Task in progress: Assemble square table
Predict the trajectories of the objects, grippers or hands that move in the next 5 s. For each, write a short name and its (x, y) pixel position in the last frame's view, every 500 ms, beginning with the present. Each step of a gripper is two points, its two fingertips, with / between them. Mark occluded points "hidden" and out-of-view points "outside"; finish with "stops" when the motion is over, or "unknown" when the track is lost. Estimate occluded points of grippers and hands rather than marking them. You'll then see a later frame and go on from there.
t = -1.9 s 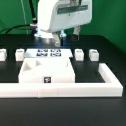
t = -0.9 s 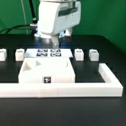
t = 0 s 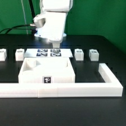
white square tabletop: (47, 70) (47, 70) (47, 70) (47, 70) (47, 70) (47, 70) (48, 71) (53, 71) (65, 74) (76, 75) (79, 75)
gripper: (56, 52)/(57, 45) (56, 52)/(57, 46) (55, 57)/(53, 49) (51, 58)/(49, 51) (52, 65)/(50, 57) (51, 64)/(50, 59) (50, 62)/(50, 61) (53, 62)/(53, 61) (66, 65)/(66, 64) (78, 67)/(78, 66) (80, 67)/(79, 66)

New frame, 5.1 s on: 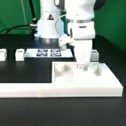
gripper: (80, 68)/(79, 65) (79, 65)/(78, 58) (79, 52)/(81, 47) (77, 52)/(81, 48) (78, 51)/(90, 47) (80, 50)/(96, 47) (87, 48)/(105, 47) (88, 48)/(105, 47) (86, 48)/(103, 47) (88, 50)/(105, 49) (87, 51)/(103, 50)

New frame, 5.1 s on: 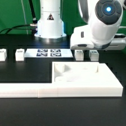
white table leg: (94, 55) (94, 55) (94, 54) (95, 53) (95, 51) (96, 49) (98, 46) (99, 43) (101, 42) (101, 44) (100, 47)
gripper: (87, 51)/(103, 51) (88, 52)/(104, 51) (87, 54)/(103, 54) (92, 54)/(99, 54) (92, 54)/(99, 54) (91, 43)/(99, 43) (92, 47)/(100, 46) (94, 42)/(102, 40) (96, 44)/(104, 42) (96, 44)/(105, 43) (94, 46)/(104, 45)

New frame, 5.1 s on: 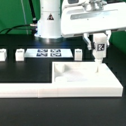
white table leg: (100, 48) (100, 51) (101, 55) (103, 59) (102, 63) (102, 66) (103, 67) stops
gripper: (94, 47)/(104, 46) (93, 51)/(103, 50) (95, 56)/(105, 55) (96, 60)/(106, 59) (96, 63)/(106, 62) (96, 67)/(105, 66) (96, 68)/(106, 66) (90, 69)/(112, 66) (91, 61)/(113, 58) (93, 60)/(116, 56) (91, 63)/(115, 58)

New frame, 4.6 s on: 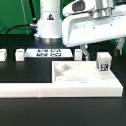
gripper: (92, 60)/(115, 56) (92, 63)/(116, 58) (96, 64)/(115, 60) (98, 64)/(108, 62) (96, 63)/(108, 62) (99, 62)/(108, 64) (101, 62)/(109, 64) (97, 61)/(119, 64) (96, 63)/(121, 61) (95, 64)/(119, 60) (99, 63)/(113, 60)

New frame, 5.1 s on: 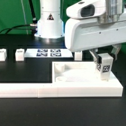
white table leg: (104, 68) (102, 68) (101, 68) (101, 68) (102, 68) (102, 68) (102, 68) (102, 68) (102, 68) (102, 68) (101, 68)
gripper: (100, 63)/(110, 60) (98, 62)/(109, 61) (96, 61)/(106, 61) (97, 60)/(104, 62) (95, 59)/(109, 63) (90, 61)/(114, 62) (92, 63)/(116, 61) (92, 63)/(114, 60) (98, 63)/(108, 61) (97, 62)/(108, 62) (97, 61)/(107, 63)

